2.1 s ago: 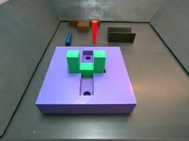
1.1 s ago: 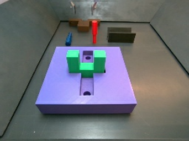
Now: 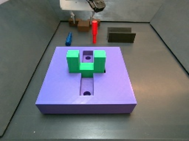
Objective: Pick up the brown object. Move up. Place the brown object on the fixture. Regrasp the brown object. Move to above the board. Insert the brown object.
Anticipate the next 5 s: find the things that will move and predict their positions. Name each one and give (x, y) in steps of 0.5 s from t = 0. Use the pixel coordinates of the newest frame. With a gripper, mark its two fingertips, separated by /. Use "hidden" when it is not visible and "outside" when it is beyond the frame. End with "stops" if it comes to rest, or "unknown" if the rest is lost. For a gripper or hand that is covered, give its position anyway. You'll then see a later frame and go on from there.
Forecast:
brown T-shaped block: (84, 25) (84, 25) (84, 25) (84, 24) (83, 23) (83, 20) (83, 17) (84, 14) (92, 14) (99, 15) (105, 15)
gripper: (90, 23)/(75, 23) (91, 27)/(76, 26) (91, 29)/(76, 28) (86, 29)/(79, 28) (86, 28)/(79, 28) (86, 29)/(79, 28) (86, 22)/(79, 22) (87, 18)/(80, 17) (94, 16)/(87, 16) (101, 16)/(94, 16) (107, 14)/(100, 14)

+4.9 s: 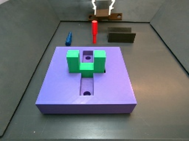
brown T-shaped block: (104, 15) (108, 12) (110, 13) (115, 16) (119, 19) (123, 21) (123, 23) (121, 25) (120, 28) (119, 30) (119, 30)
gripper: (106, 15)/(99, 15) (110, 10)/(103, 10) (114, 10)/(106, 10) (120, 11)/(111, 12) (124, 15)/(115, 15) (131, 20)/(122, 20) (130, 21)/(121, 21) (128, 23)/(119, 22) (126, 27)/(117, 27) (131, 25)/(112, 24) (134, 19)/(115, 18)

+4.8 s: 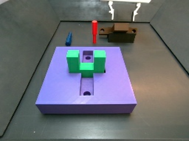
gripper: (132, 20)/(113, 20) (136, 17)/(117, 16) (138, 15)/(119, 14) (139, 14)/(120, 14) (134, 14)/(114, 14) (132, 15)/(112, 15) (130, 20)/(111, 22) (133, 24)/(115, 24) (131, 28)/(113, 28) (130, 30)/(112, 30) (126, 30)/(115, 30)

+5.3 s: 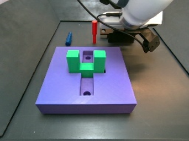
brown T-shaped block: (120, 30) (119, 30) (118, 29) (120, 14) (123, 1) hidden hidden hidden hidden (108, 1) (103, 7)
gripper: (125, 30)/(117, 30) (124, 30)/(116, 30) (123, 30)/(115, 30) (126, 16)/(117, 16) outside outside outside outside outside outside outside

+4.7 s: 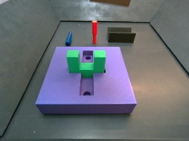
brown T-shaped block: (108, 1) (99, 11) (91, 22) (90, 31) (90, 39) (86, 44) (84, 50) (83, 58) (83, 60) (89, 65) (88, 67)
gripper: outside outside (84, 3)/outside (92, 14)/(85, 9) (88, 22)/(87, 16) (84, 27)/(85, 20) (83, 36)/(84, 29) (82, 45)/(83, 37) (83, 47)/(84, 39) (88, 52)/(88, 44) (87, 54)/(87, 47)

